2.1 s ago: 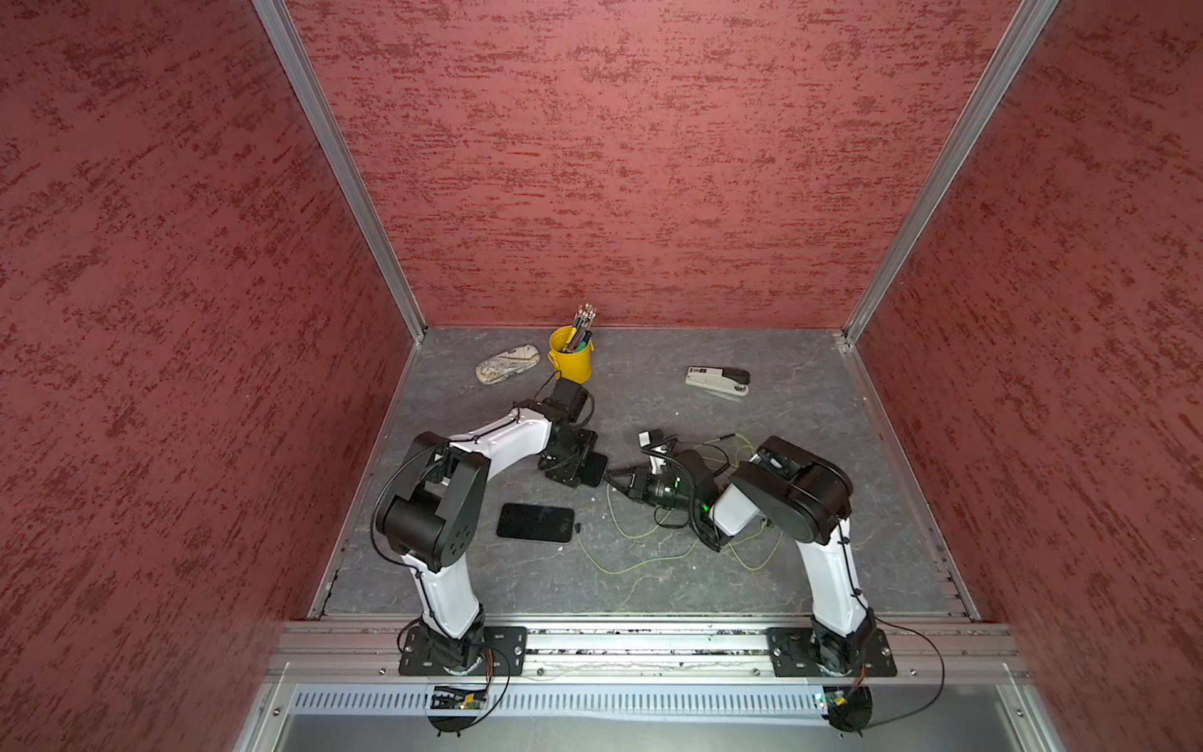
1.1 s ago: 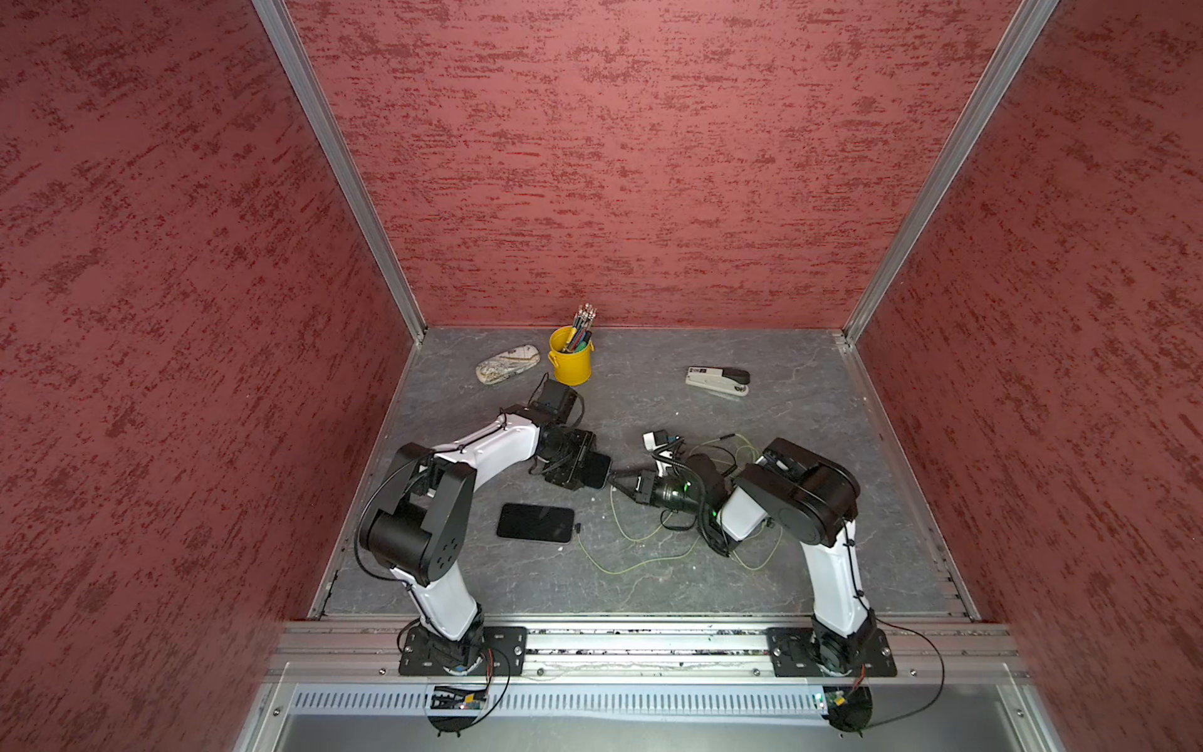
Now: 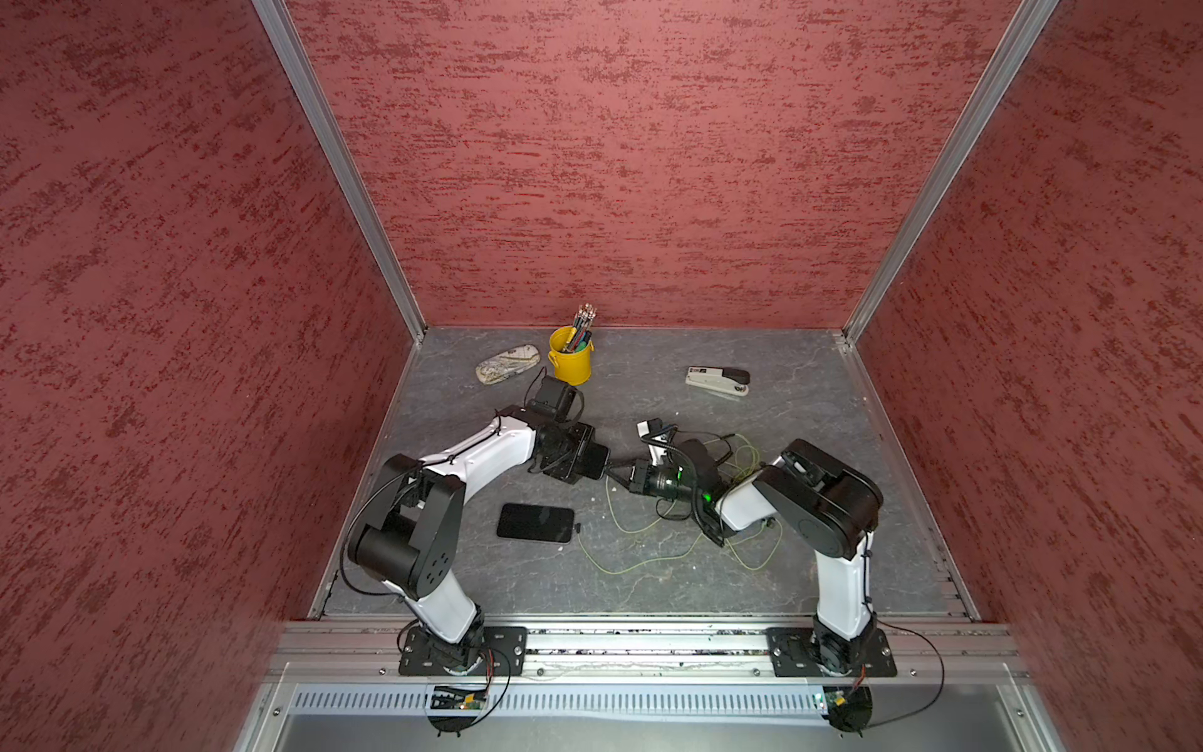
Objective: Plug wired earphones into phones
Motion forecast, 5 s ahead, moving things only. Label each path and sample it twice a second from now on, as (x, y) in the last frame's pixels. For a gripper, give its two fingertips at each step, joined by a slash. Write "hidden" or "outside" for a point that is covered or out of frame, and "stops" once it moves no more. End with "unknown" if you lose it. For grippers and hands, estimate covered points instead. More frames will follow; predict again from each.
black smartphone: (573, 457) (570, 453) (568, 457) (566, 459) (566, 459) (566, 462) (565, 461) (561, 462) (552, 458) stops
robot's left gripper: (582, 475)/(594, 444) (580, 472)/(591, 441) (581, 478)/(593, 447) (575, 478)/(586, 446) (574, 477)/(586, 446) (574, 482)/(585, 450) (575, 479)/(586, 447) (571, 479)/(581, 447) (554, 471)/(566, 441) (542, 471)/(559, 432) (468, 417)/(503, 382)
robot's right gripper: (605, 468)/(606, 468) (603, 465)/(605, 465) (599, 458)/(609, 460) (602, 462)/(608, 463) (603, 466)/(608, 467) (604, 468)/(607, 469) (602, 470)/(603, 470) (597, 469)/(601, 469) (619, 460)/(635, 461) (651, 440)/(687, 442) (708, 393)/(756, 396)

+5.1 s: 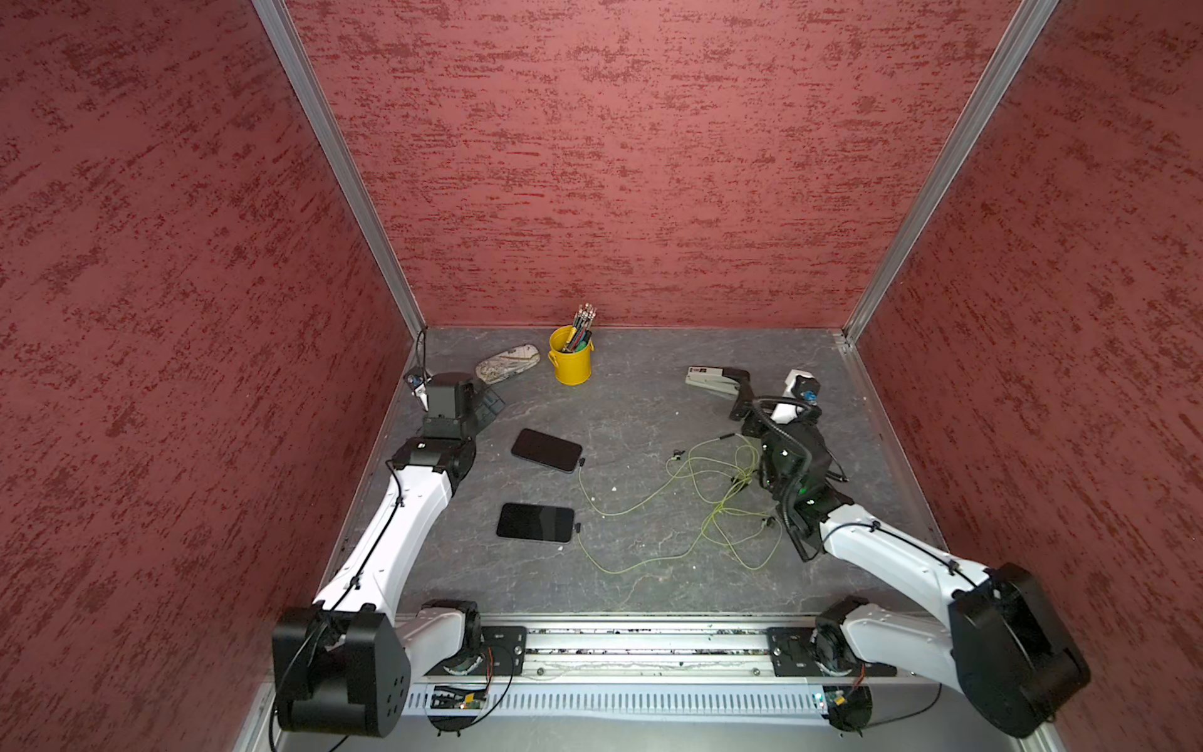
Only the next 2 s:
robot's left gripper: (445, 423)/(484, 391) (443, 436)/(486, 417) (463, 437)/(506, 430) (466, 419)/(510, 415) (466, 419)/(510, 415)
robot's right gripper: (746, 380)/(794, 390) (787, 406)/(837, 418) (798, 422)/(847, 434) stops

